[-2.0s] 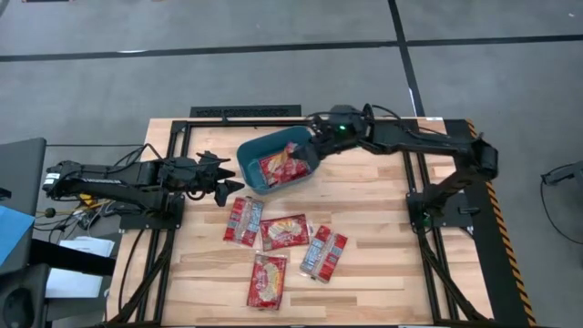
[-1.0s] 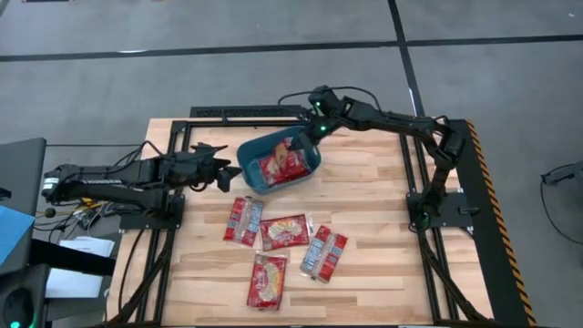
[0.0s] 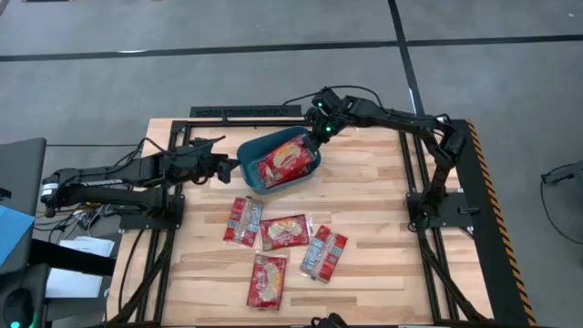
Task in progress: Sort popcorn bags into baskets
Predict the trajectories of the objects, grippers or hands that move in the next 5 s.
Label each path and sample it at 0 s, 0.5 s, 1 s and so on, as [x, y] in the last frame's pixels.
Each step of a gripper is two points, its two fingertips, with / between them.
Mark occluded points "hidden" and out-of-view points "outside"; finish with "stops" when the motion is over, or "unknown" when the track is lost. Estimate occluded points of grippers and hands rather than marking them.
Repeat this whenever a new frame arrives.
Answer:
red popcorn bag with blue label: [323, 253] [323, 253] [323, 253] [323, 254] [322, 255] [321, 255] [320, 246] [317, 224] [311, 203] [299, 186] [288, 168]
robot's right gripper: [301, 147]/[303, 146] [300, 144]/[305, 140] [334, 183]/[338, 178] [331, 232]/[336, 221] [336, 255]/[327, 241] [335, 247]/[329, 234] [336, 240]/[336, 240] [335, 226]/[335, 226] [315, 174]/[315, 174] [299, 148]/[299, 148] [298, 147]/[300, 144]

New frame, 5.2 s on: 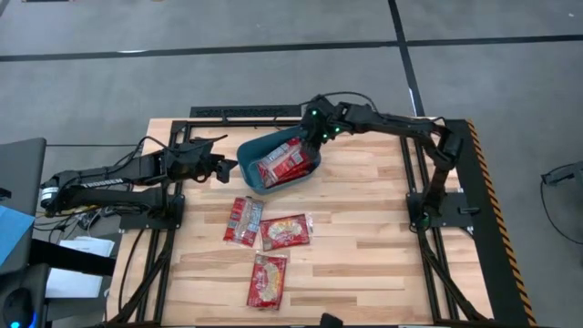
red popcorn bag: [285, 232] [285, 232] [285, 232] [285, 232] [283, 233] [282, 233] [282, 232] [289, 211] [292, 192] [279, 174] [277, 158]
robot's left gripper: [226, 156]/[238, 161] [229, 160]/[240, 166] [233, 170]/[242, 178] [234, 176]/[242, 182] [235, 183]/[244, 188] [247, 201]/[256, 206] [248, 211]/[256, 215] [252, 211]/[259, 214] stops
robot's right gripper: [300, 146]/[304, 140] [317, 193]/[319, 185] [333, 235]/[344, 228] [312, 222]/[324, 218] [296, 229]/[307, 226] [300, 227]/[305, 225] [301, 225]/[301, 225] [297, 206]/[297, 206] [296, 185]/[296, 185] [273, 162]/[273, 162] [285, 145]/[285, 145]

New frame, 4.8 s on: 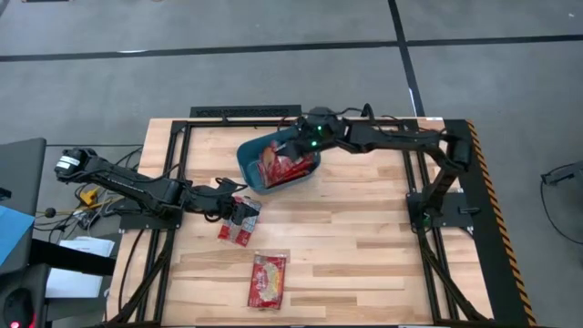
red popcorn bag: [271, 163] [284, 154] [289, 153] stops
red popcorn bag with blue label: [240, 221] [240, 221] [240, 221] [241, 222] [244, 222] [247, 223] [252, 231] [260, 231] [273, 216] [279, 210] [281, 205]
robot's left gripper: [253, 208]/[259, 212] [252, 205]/[259, 210] [252, 206]/[259, 211] [223, 216]/[234, 222] [223, 212]/[235, 217] [232, 222]/[242, 226] [244, 234]/[244, 234] [252, 235]/[252, 235] [262, 214]/[262, 214] [268, 206]/[268, 206] [273, 200]/[274, 201]
robot's right gripper: [275, 154]/[275, 154] [301, 146]/[302, 146] [304, 139]/[309, 137] [304, 135]/[311, 130] [302, 143]/[307, 139] [300, 151]/[305, 146] [299, 165]/[302, 160] [299, 192]/[300, 182] [291, 199]/[293, 187] [286, 199]/[287, 187] [286, 195]/[286, 192]

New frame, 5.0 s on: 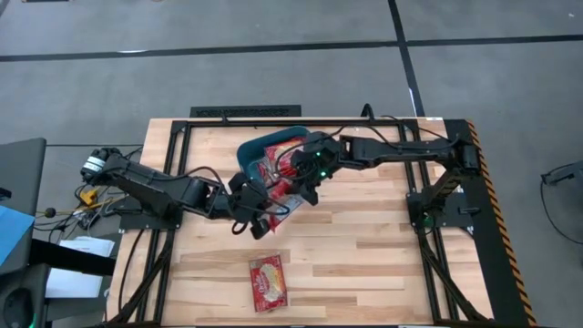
red popcorn bag with blue label: [281, 205] [283, 177] [286, 149] stops
red popcorn bag: [268, 283] [268, 283] [268, 283] [268, 283] [268, 283] [268, 283] [268, 283] [268, 283] [269, 284] [267, 272] [267, 259]
robot's left gripper: [273, 200]/[274, 201] [256, 184]/[260, 191] [231, 158]/[237, 164] [232, 158]/[239, 165] [232, 159]/[238, 165] [232, 181]/[237, 187] [247, 222]/[252, 230] [260, 239]/[264, 254] [261, 250]/[263, 264] [256, 252]/[257, 253] [256, 232]/[256, 232]
robot's right gripper: [286, 195]/[286, 192] [286, 179]/[287, 178] [297, 135]/[298, 134] [293, 139]/[295, 138] [299, 139]/[302, 137] [309, 134]/[316, 130] [318, 126]/[323, 120] [317, 133]/[322, 127] [317, 137]/[321, 130] [322, 146]/[326, 141] [326, 182]/[329, 176]

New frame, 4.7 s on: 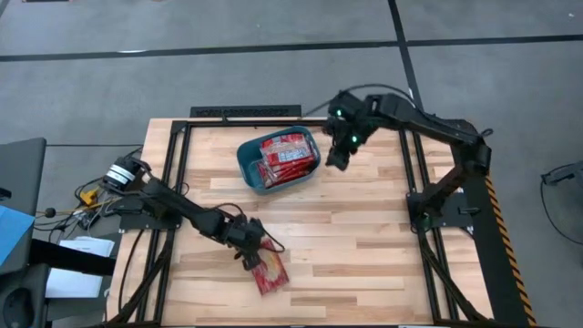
red popcorn bag: [266, 267] [268, 254] [270, 241] [271, 233] [270, 232] [269, 232] [263, 184] [283, 157] stops
robot's left gripper: [257, 246]/[257, 246] [258, 231]/[258, 231] [261, 218]/[261, 218] [261, 216]/[261, 216] [261, 215]/[261, 215] [257, 205]/[258, 205] [231, 167]/[232, 169] [213, 151]/[214, 152] [205, 146]/[206, 148] stops
robot's right gripper: [326, 164]/[329, 159] [317, 194]/[320, 188] [291, 221]/[296, 210] [276, 227]/[280, 216] [272, 234]/[273, 227] [272, 234]/[272, 233] [261, 202]/[261, 201] [287, 149]/[288, 150] [284, 151]/[284, 153] [283, 149]/[284, 151] [282, 144]/[286, 152]

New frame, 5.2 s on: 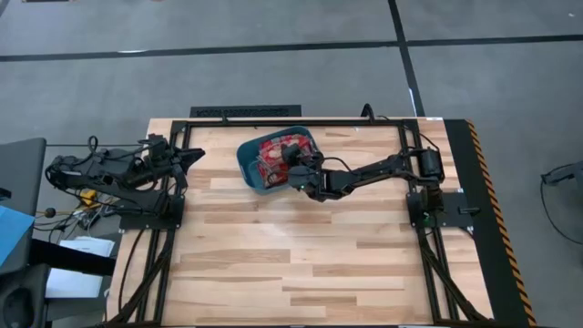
robot's left gripper: [204, 149]/[205, 151] [208, 159]/[209, 161] [215, 161]/[216, 164] [215, 163]/[217, 166] [220, 159]/[221, 162] [227, 167]/[228, 170] [229, 179]/[229, 181] [231, 186]/[232, 189] stops
robot's right gripper: [282, 144]/[286, 153] [284, 147]/[287, 157] [282, 150]/[285, 160] [277, 173]/[281, 170] [372, 192]/[359, 173] [404, 196]/[393, 179] [385, 209]/[376, 194] [377, 214]/[369, 199] [374, 215]/[367, 201] stops

